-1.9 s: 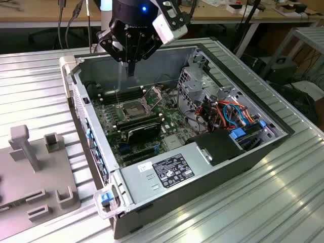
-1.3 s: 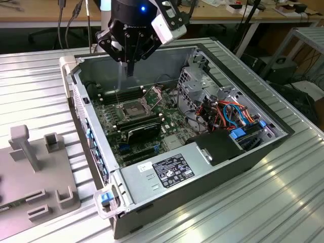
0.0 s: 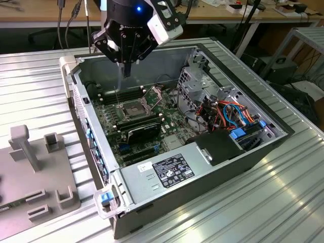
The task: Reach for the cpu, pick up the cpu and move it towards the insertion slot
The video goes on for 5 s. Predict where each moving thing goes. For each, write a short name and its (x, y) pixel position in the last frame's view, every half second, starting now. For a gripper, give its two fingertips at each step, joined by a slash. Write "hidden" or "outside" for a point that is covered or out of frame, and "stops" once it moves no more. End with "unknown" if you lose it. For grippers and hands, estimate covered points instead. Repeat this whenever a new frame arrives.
gripper: (125, 74)/(125, 74) (124, 75)/(123, 75) (122, 75)/(122, 75) (121, 75)/(120, 75) (119, 75)/(119, 75) (117, 76)/(117, 76) (116, 76)/(115, 76) (114, 76)/(114, 76) (113, 76)/(112, 77) (111, 77)/(111, 77) (109, 77)/(108, 77)

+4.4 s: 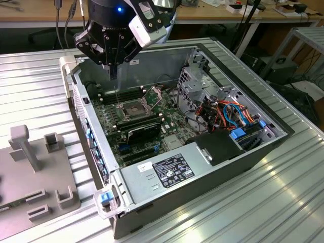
gripper: (111, 77)/(111, 77) (109, 77)/(109, 77) (107, 77)/(106, 78) (105, 78)/(104, 78) (103, 78)/(102, 78) (101, 79)/(100, 79) (99, 79)/(98, 79) (97, 79)/(97, 79) (96, 80)/(96, 80) (95, 80)/(94, 80) (93, 80)/(93, 80)

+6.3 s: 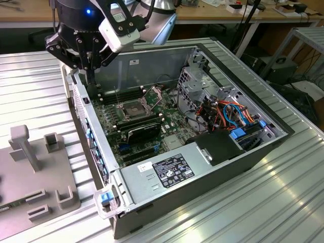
gripper: (90, 81)/(89, 81) (88, 81)/(88, 81) (86, 82)/(86, 82) (85, 82)/(84, 82) (82, 83)/(82, 83) (81, 83)/(81, 83) (80, 83)/(79, 83) (78, 84)/(78, 84) (76, 84)/(76, 84) (74, 84)/(74, 84) (72, 85)/(72, 85)

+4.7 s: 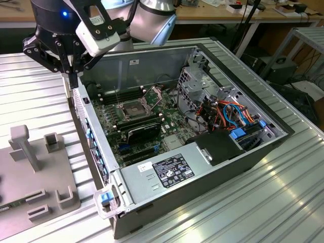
gripper: (73, 85)/(73, 85) (72, 85)/(71, 85) (69, 85)/(69, 85) (67, 86)/(67, 86) (66, 86)/(65, 86) (63, 87)/(63, 87) (61, 87)/(61, 87) (59, 88)/(58, 88) (57, 88)/(56, 88) (55, 88)/(54, 88) (53, 89)/(52, 89)

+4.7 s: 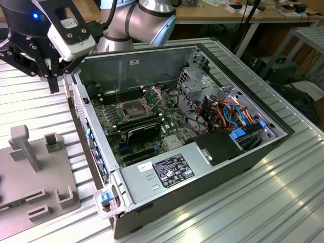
gripper: (54, 89)/(54, 89) (52, 89)/(51, 89) (49, 90)/(48, 90) (46, 90)/(46, 90) (43, 91)/(43, 91) (41, 91)/(41, 91) (39, 92)/(39, 92) (38, 92)/(38, 92) (36, 93)/(36, 93) (35, 93)/(35, 93) (34, 94)/(33, 94)

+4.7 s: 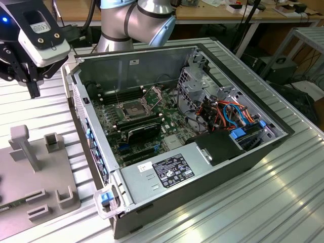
gripper: (35, 93)/(34, 93) (33, 94)/(33, 94) (32, 94)/(31, 94) (30, 95)/(30, 95) (28, 95)/(28, 95) (27, 95)/(26, 95) (25, 96)/(25, 96) (23, 96)/(23, 96) (23, 97)/(22, 97) stops

